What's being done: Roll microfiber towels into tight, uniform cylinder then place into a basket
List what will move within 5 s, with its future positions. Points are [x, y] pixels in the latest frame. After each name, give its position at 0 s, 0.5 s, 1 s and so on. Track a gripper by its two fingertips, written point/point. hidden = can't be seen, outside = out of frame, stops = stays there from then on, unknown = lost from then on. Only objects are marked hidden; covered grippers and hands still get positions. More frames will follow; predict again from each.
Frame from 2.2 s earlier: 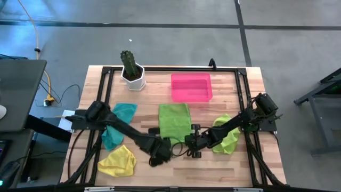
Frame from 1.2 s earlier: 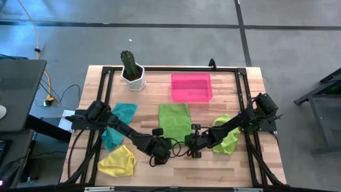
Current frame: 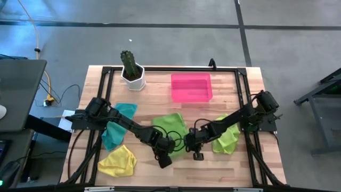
green microfiber towel: [170, 133] [166, 132] [163, 130] [162, 130] [161, 131] [161, 132] [161, 133] stops
robot's left gripper: [165, 158]/[165, 158] [161, 148]/[161, 149] [160, 149]/[160, 149] [159, 149]/[160, 149] [159, 149]/[159, 149] [160, 151]/[160, 151] [158, 150]/[158, 151] [150, 143]/[150, 144] [157, 156]/[157, 158] [160, 155]/[161, 162] [156, 155]/[158, 163]
robot's right gripper: [188, 150]/[188, 149] [185, 145]/[185, 145] [183, 138]/[183, 138] [183, 139]/[182, 135] [182, 143]/[180, 139] [180, 141]/[179, 137] [182, 142]/[182, 142] [182, 146]/[182, 146] stops

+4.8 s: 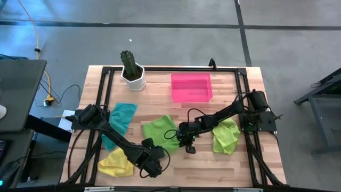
green microfiber towel: [161, 135] [161, 135] [161, 135] [161, 135] [161, 135] [161, 135] [161, 135] [161, 136] [162, 135] [163, 132] [167, 129]
robot's left gripper: [157, 153]/[160, 160] [156, 154]/[159, 161] [155, 153]/[156, 155] [155, 155]/[155, 155] [156, 155]/[156, 155] [156, 155]/[156, 155] [156, 155]/[156, 155] [157, 160]/[157, 160] [157, 161]/[157, 162] [158, 151]/[158, 151] [160, 147]/[160, 147]
robot's right gripper: [181, 146]/[181, 146] [180, 146]/[180, 146] [180, 146]/[180, 145] [185, 150]/[182, 147] [183, 147]/[180, 144] [184, 148]/[179, 141] [182, 143]/[180, 141] [181, 147]/[181, 147] [178, 141]/[178, 141] [183, 136]/[183, 136] [186, 137]/[186, 137]

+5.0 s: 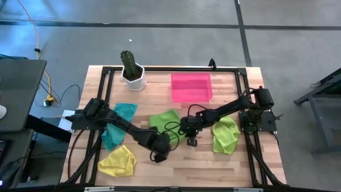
green microfiber towel: [167, 129] [162, 131] [160, 129] [159, 127] [158, 126] [158, 126] [157, 127] [156, 128] [158, 130] [161, 133] [162, 135]
robot's left gripper: [160, 147]/[160, 147] [157, 149]/[157, 149] [152, 148]/[152, 148] [150, 145]/[151, 145] [150, 145]/[150, 145] [150, 146]/[150, 146] [150, 147]/[150, 147] [152, 149]/[152, 150] [153, 147]/[153, 150] [152, 149]/[154, 156] [155, 147]/[157, 154]
robot's right gripper: [186, 137]/[186, 136] [180, 136]/[180, 136] [174, 131]/[174, 131] [174, 131]/[174, 130] [177, 138]/[175, 134] [174, 137]/[172, 133] [176, 142]/[173, 135] [177, 142]/[174, 136] [177, 140]/[177, 139] [178, 141]/[178, 140] [181, 147]/[181, 147]

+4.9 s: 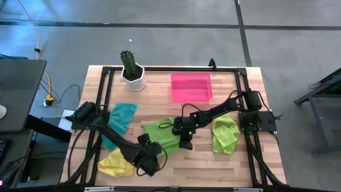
green microfiber towel: [163, 135] [162, 135] [162, 135] [162, 134] [162, 131] [173, 127] [186, 131] [185, 131] [185, 131] [183, 133] [182, 134]
robot's left gripper: [155, 147]/[157, 154] [159, 151]/[161, 158] [157, 151]/[159, 157] [154, 152]/[154, 152] [157, 154]/[157, 154] [171, 143]/[171, 143] [173, 141]/[173, 141] [171, 145]/[171, 146] [171, 146]/[171, 146] [171, 149]/[171, 150] [170, 152]/[170, 153]
robot's right gripper: [181, 148]/[181, 147] [180, 145]/[180, 144] [180, 144]/[180, 143] [179, 142]/[179, 141] [180, 135]/[180, 133] [189, 125]/[189, 123] [196, 121]/[196, 121] [199, 145]/[196, 138] [199, 150]/[195, 143] [198, 147]/[196, 142] [196, 149]/[196, 148]

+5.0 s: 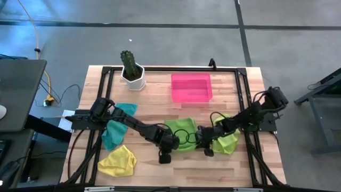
robot's left gripper: [170, 152]/[170, 153] [169, 150]/[169, 150] [169, 151]/[170, 151] [167, 145]/[168, 146] [166, 146]/[166, 147] [166, 147]/[166, 147] [166, 147]/[167, 147] [166, 147]/[167, 147] [166, 146]/[167, 147] [166, 142]/[167, 146] [159, 136]/[160, 141]
robot's right gripper: [196, 149]/[196, 148] [195, 146]/[195, 146] [195, 146]/[195, 146] [194, 144]/[194, 144] [194, 144]/[194, 143] [196, 149]/[193, 143] [192, 147]/[190, 143] [193, 143]/[192, 139] stops

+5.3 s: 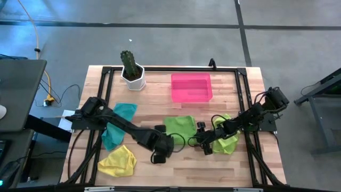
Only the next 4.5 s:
green microfiber towel: [180, 130] [180, 130] [180, 131] [180, 131] [181, 134] [183, 137] [184, 136] [183, 132] stops
robot's left gripper: [166, 141]/[166, 148] [171, 137]/[170, 143] [168, 139]/[169, 145] [168, 144]/[168, 144] [168, 148]/[168, 149] [168, 153]/[168, 153] [168, 151]/[168, 151] [165, 144]/[166, 144] stops
robot's right gripper: [195, 145]/[193, 138] [194, 145]/[193, 138] [194, 145]/[193, 138] [194, 144]/[193, 138] [194, 145]/[194, 144] [195, 146]/[195, 146] [195, 145]/[195, 145] [193, 139]/[193, 139] [192, 139]/[192, 136] [196, 149]/[193, 144]

